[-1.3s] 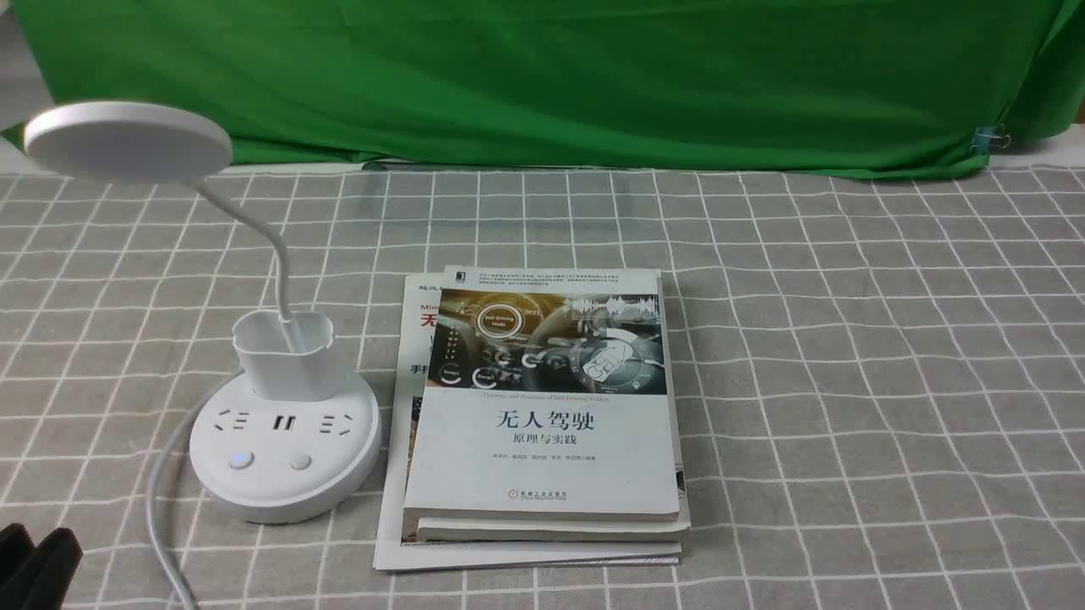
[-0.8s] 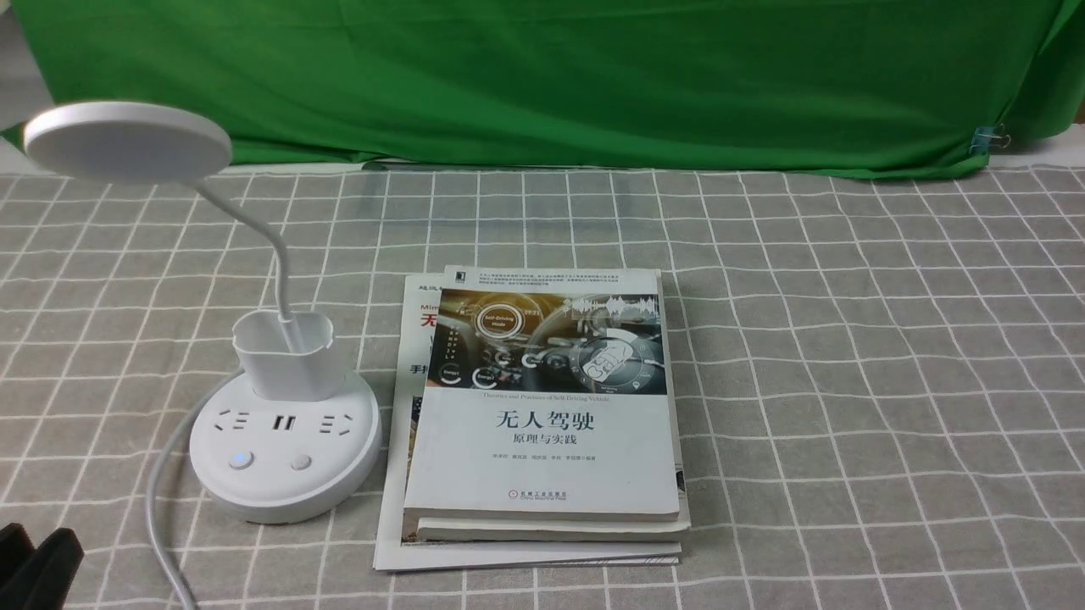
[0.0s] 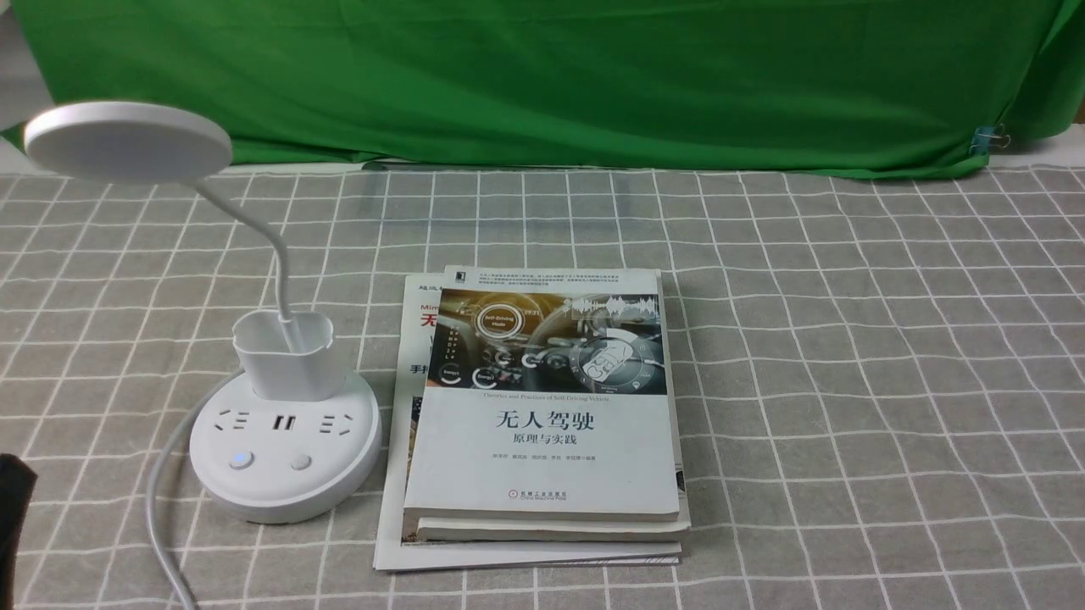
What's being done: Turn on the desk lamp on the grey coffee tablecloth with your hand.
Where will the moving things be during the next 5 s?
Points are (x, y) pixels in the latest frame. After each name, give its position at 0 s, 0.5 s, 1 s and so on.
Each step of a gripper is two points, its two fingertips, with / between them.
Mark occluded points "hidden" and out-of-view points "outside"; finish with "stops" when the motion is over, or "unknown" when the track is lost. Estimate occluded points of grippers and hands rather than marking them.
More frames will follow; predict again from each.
robot's left gripper: outside/(18, 468) outside outside/(39, 382) (183, 467)/(198, 467) (254, 454)/(255, 454) (286, 425)/(287, 425) (290, 452)/(290, 453) (294, 438)/(295, 438) (293, 445)/(294, 445) stops

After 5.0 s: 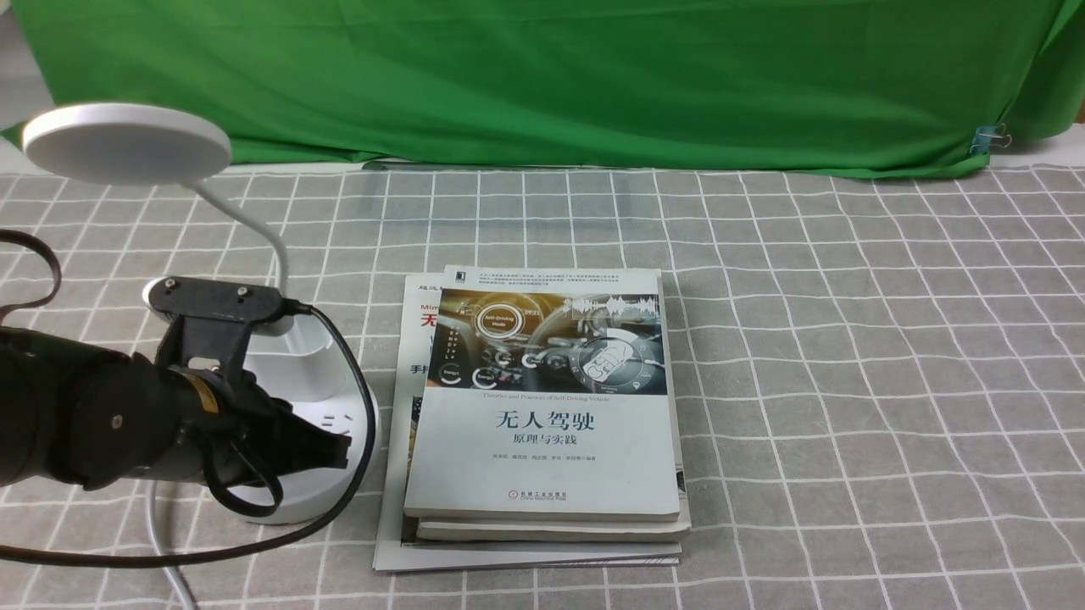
robot's left gripper: (290, 447)/(291, 447) (304, 451)/(305, 451) (313, 449)/(313, 449) (300, 435)/(301, 435) (254, 479)/(255, 479) (136, 467)/(136, 467) (48, 457)/(49, 457) (26, 466)/(27, 466) (25, 535)/(26, 536) stops

